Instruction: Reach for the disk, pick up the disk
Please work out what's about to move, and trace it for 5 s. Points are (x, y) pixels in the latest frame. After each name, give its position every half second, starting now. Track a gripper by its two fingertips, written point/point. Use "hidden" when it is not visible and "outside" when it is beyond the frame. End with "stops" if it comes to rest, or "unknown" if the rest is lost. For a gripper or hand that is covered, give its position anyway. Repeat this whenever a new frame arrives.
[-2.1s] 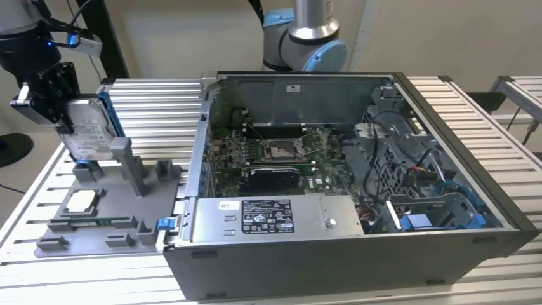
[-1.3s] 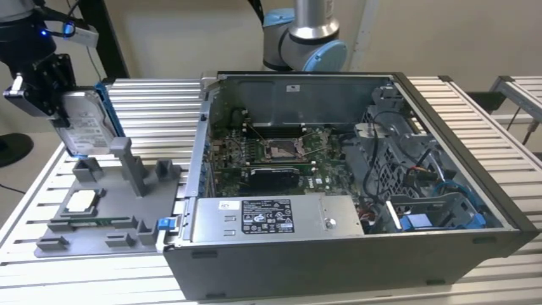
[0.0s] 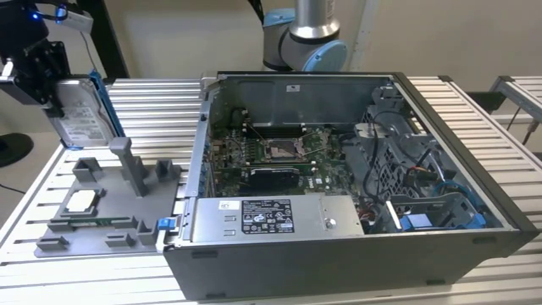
hard disk in blue caddy: (81, 113) (79, 109) (77, 105) (75, 101) (73, 97) (72, 93) (70, 89) (69, 85) (67, 81) (64, 76) (62, 72)
gripper: (61, 110)/(61, 110) (59, 106)/(59, 106) (57, 102)/(57, 102) (54, 99)/(54, 99) (52, 95)/(52, 95) (50, 91)/(50, 91) (48, 88)/(48, 88) (46, 84)/(46, 84) (43, 80)/(43, 80) (41, 75)/(41, 75) (38, 71)/(38, 71)

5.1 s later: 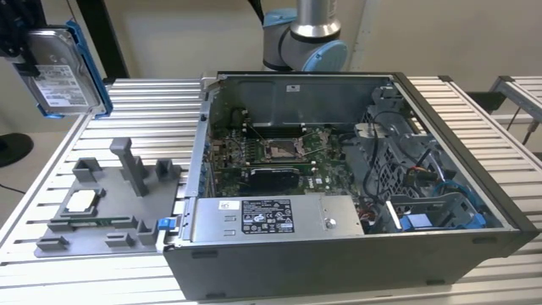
hard disk in blue caddy: (62, 71) (60, 67) (57, 63) (55, 58) (53, 53) (50, 48) (49, 44) (48, 42) (50, 41) (56, 40) (61, 39)
gripper: (38, 70)/(38, 70) (36, 66)/(36, 66) (33, 61)/(33, 61) (30, 56)/(30, 56) (27, 52)/(27, 52) (25, 47)/(25, 47) (22, 42)/(22, 42) (22, 41)/(22, 41) (25, 40)/(25, 40) (32, 39)/(32, 39) (40, 38)/(40, 38)

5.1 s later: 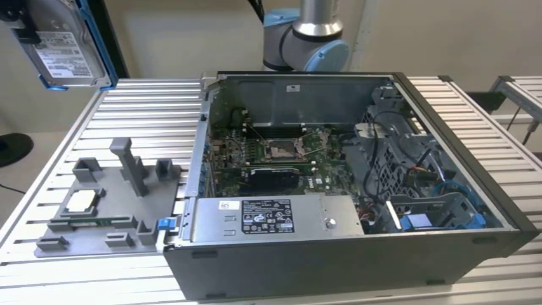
hard disk in blue caddy: (63, 39) (70, 38) (78, 37) (82, 37) (89, 37) (96, 36) (101, 36) (106, 36) (111, 36) (118, 36) (125, 36)
gripper: (42, 38)/(42, 38) (50, 37)/(50, 37) (57, 36)/(57, 36) (63, 36)/(63, 36) (70, 36)/(70, 36) (76, 36)/(76, 36) (82, 36)/(82, 36) (87, 35)/(87, 35) (93, 35)/(93, 35) (101, 35)/(101, 35) (109, 35)/(109, 35)

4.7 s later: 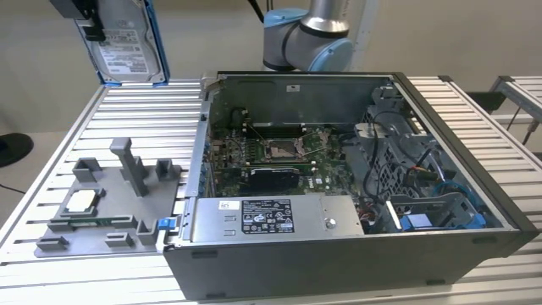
hard disk in blue caddy: (121, 36) (128, 36) (134, 36) (141, 36) (147, 36) (153, 36) (159, 36) (166, 35) (172, 35) (178, 35) (184, 35)
gripper: (104, 35)/(104, 35) (112, 35)/(112, 35) (119, 35)/(119, 35) (126, 35)/(126, 35) (133, 35)/(133, 35) (140, 35)/(140, 35) (147, 34)/(147, 34) (153, 34)/(153, 34) (159, 34)/(159, 34) (165, 34)/(165, 34) (171, 34)/(171, 34)

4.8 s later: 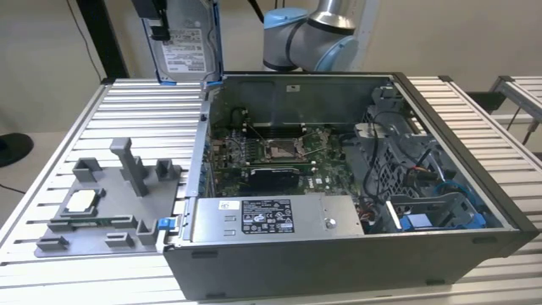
hard disk in blue caddy: (181, 35) (188, 35) (195, 35) (202, 35) (209, 35) (216, 35) (223, 35) (230, 35) (237, 35) (243, 35) (250, 35)
gripper: (168, 34)/(168, 34) (176, 34)/(176, 34) (183, 34)/(183, 34) (190, 34)/(190, 34) (197, 34)/(197, 34) (204, 34)/(204, 34) (210, 34)/(210, 34) (217, 34)/(217, 34) (224, 34)/(224, 34) (230, 34)/(230, 34) (236, 34)/(236, 34)

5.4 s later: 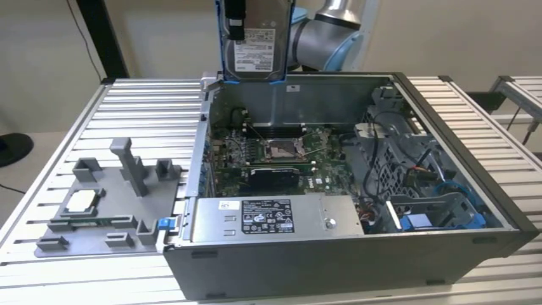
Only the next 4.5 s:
hard disk in blue caddy: (255, 35) (262, 35) (269, 35) (275, 35) (281, 35) (286, 35) (291, 35) (298, 35) (307, 35) (317, 35)
gripper: (241, 34)/(241, 34) (247, 34)/(247, 34) (253, 34)/(253, 34) (259, 34)/(259, 34) (265, 34)/(265, 34) (271, 34)/(271, 34) (276, 34)/(276, 34) (282, 34)/(282, 34) (291, 34)/(291, 34) (300, 34)/(300, 34)

